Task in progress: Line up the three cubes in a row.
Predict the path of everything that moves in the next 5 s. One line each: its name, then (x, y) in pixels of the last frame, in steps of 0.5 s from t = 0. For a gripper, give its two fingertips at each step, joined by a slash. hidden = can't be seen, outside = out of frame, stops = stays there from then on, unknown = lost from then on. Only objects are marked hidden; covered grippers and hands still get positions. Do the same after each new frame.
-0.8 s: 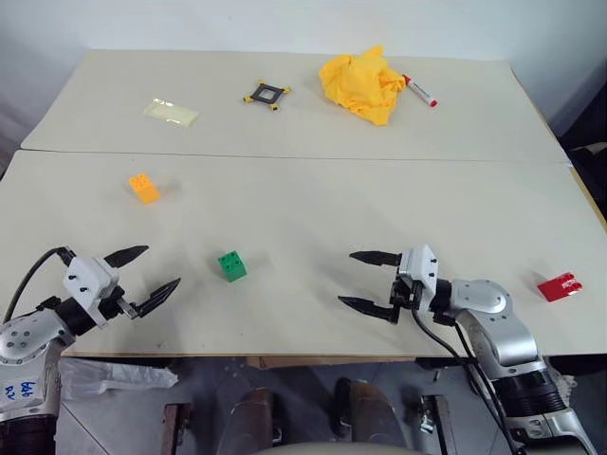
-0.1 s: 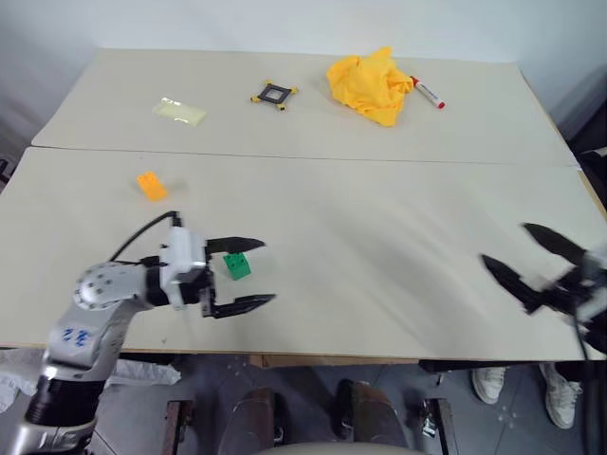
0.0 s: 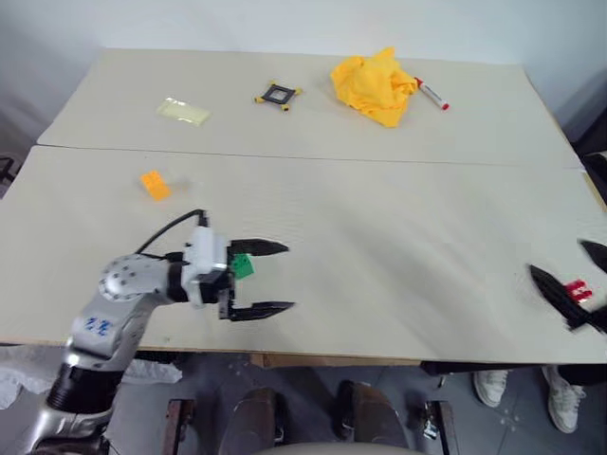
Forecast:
red cube: (571, 293) (565, 290) (566, 291) (551, 282) (448, 253) (369, 234) stops
green cube: (240, 265) hidden hidden (234, 266) (234, 266) (232, 267) (227, 268) (228, 268) (229, 267) (244, 257) (268, 248)
orange cube: (156, 185) (153, 189) (155, 189) (149, 190) (147, 189) (143, 189) (137, 192) (140, 192) (141, 193) (147, 189) (145, 189)
left gripper: (289, 248)/(295, 303) (301, 247)/(306, 299) (305, 246)/(309, 298) (295, 238)/(300, 290) (263, 233)/(274, 281) (239, 230)/(255, 274) (184, 245)/(208, 281) (137, 267)/(165, 298) (189, 263)/(210, 288) (233, 244)/(251, 265) (253, 225)/(265, 254)
right gripper: (579, 240)/(528, 264) (599, 259)/(566, 280) (592, 275)/(559, 293) (555, 269)/(532, 283) (444, 239)/(435, 259) (360, 219)/(361, 248) (368, 220)/(368, 260) (396, 237)/(392, 281) (403, 245)/(398, 292) (406, 246)/(399, 294) (410, 242)/(399, 288)

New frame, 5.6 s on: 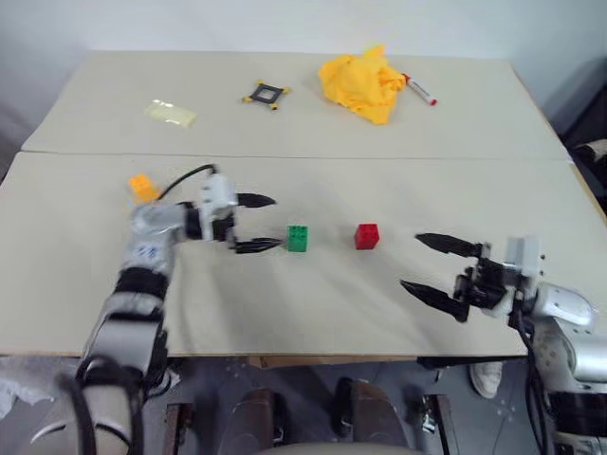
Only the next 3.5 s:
orange cube: (144, 189) (146, 188) (153, 185) (160, 185) (170, 187) (180, 189) (223, 215) (245, 233)
left gripper: (276, 202)/(283, 242) (201, 198)/(226, 219) (150, 191)/(185, 193) (142, 184)/(177, 181) (157, 180)/(184, 183) (172, 177)/(192, 185) (222, 202)/(231, 219) (249, 221)/(251, 240)
right gripper: (414, 236)/(399, 282) (389, 222)/(376, 269) (373, 217)/(361, 266) (368, 218)/(356, 267) (370, 223)/(357, 271) (373, 229)/(358, 276) (388, 237)/(370, 282) (396, 242)/(377, 286)

